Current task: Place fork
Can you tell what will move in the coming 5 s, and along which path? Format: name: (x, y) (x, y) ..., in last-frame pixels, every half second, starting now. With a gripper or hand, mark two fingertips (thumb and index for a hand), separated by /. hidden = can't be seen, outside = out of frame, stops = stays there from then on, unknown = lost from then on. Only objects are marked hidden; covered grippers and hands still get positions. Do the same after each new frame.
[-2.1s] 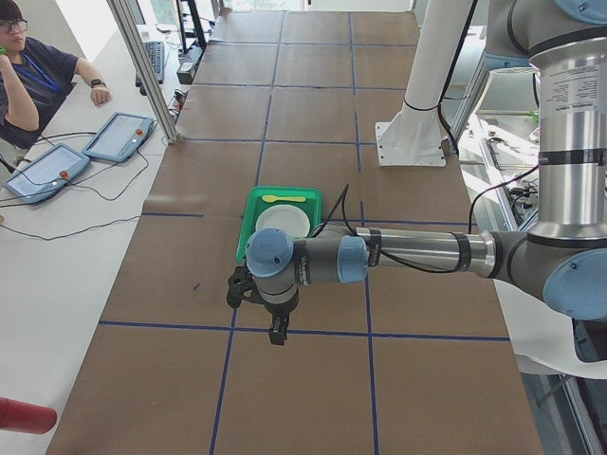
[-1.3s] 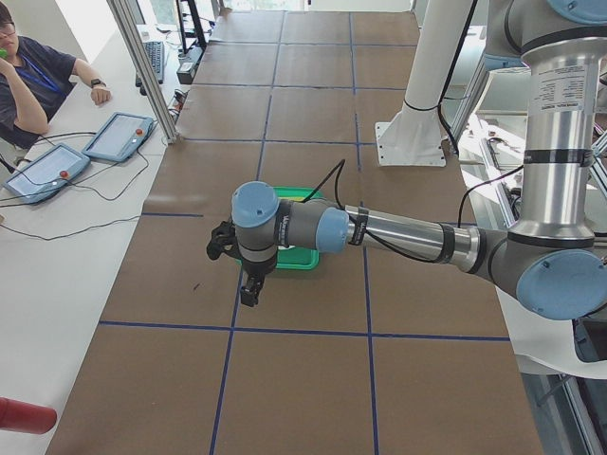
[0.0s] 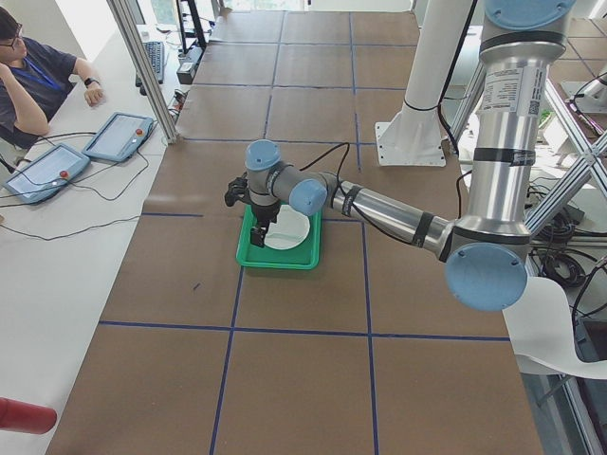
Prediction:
stick with green handle: hidden hidden (14, 47) (42, 35) (52, 47) (59, 64) (63, 73) (67, 75) stops
human hand on the left: (3, 65)/(0, 63) (7, 60)/(4, 56) (22, 55)/(22, 54) (62, 56)/(71, 63) (81, 68)/(89, 73) (92, 73)/(104, 79) (85, 63)/(92, 71) (84, 59)/(91, 67) stops
human hand on the right: (87, 100)/(93, 104) (86, 100)/(92, 104) (86, 98)/(93, 101) (88, 84)/(95, 87) (73, 60)/(79, 64) (71, 72)/(78, 77) (72, 85)/(80, 93) (74, 85)/(82, 94) (75, 82)/(83, 91) stops
robot's left gripper: (261, 246)/(273, 223) (269, 241)/(277, 220) (271, 247)/(278, 228) (274, 245)/(280, 227) (275, 240)/(281, 223) (275, 240)/(282, 223) (278, 239)/(283, 223) (282, 238)/(287, 223) (283, 233)/(285, 227) (286, 228)/(287, 224) (288, 237)/(289, 233)

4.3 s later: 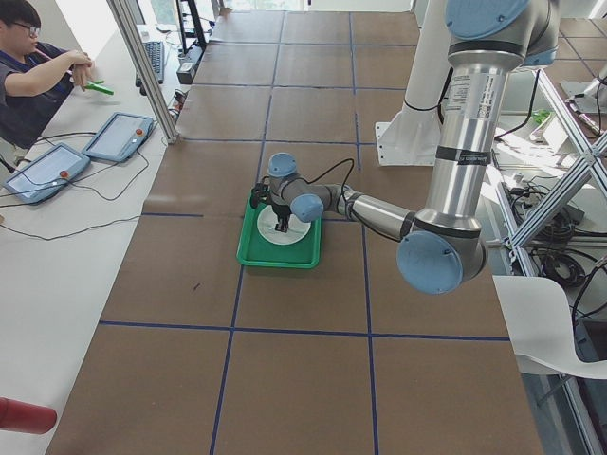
pale plastic fork: (285, 228) (286, 237) (287, 245) (287, 251) (286, 254) (286, 254) (286, 255) (286, 255) hidden hidden hidden
robot's left gripper: (284, 231)/(285, 227) (286, 229)/(287, 225) (290, 247)/(290, 243) (289, 254)/(290, 250) (288, 255)/(289, 249) (274, 246)/(278, 223) (256, 239)/(264, 215) (240, 290)/(250, 261) (251, 329)/(262, 296) (269, 343)/(277, 308) (274, 343)/(281, 307)

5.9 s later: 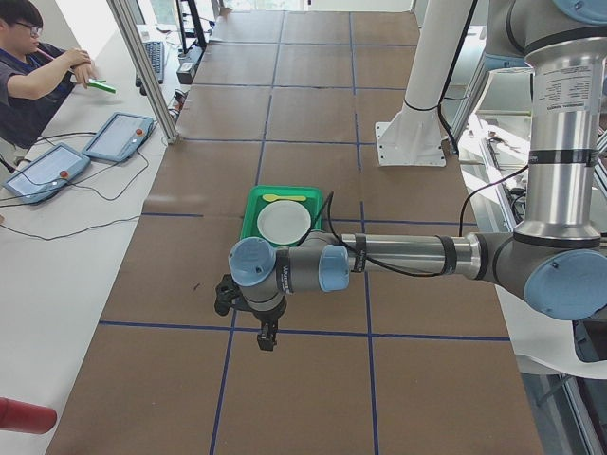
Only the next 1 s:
human hand on the left: (83, 54)/(91, 62) (74, 50)/(81, 57) (67, 46)/(73, 53)

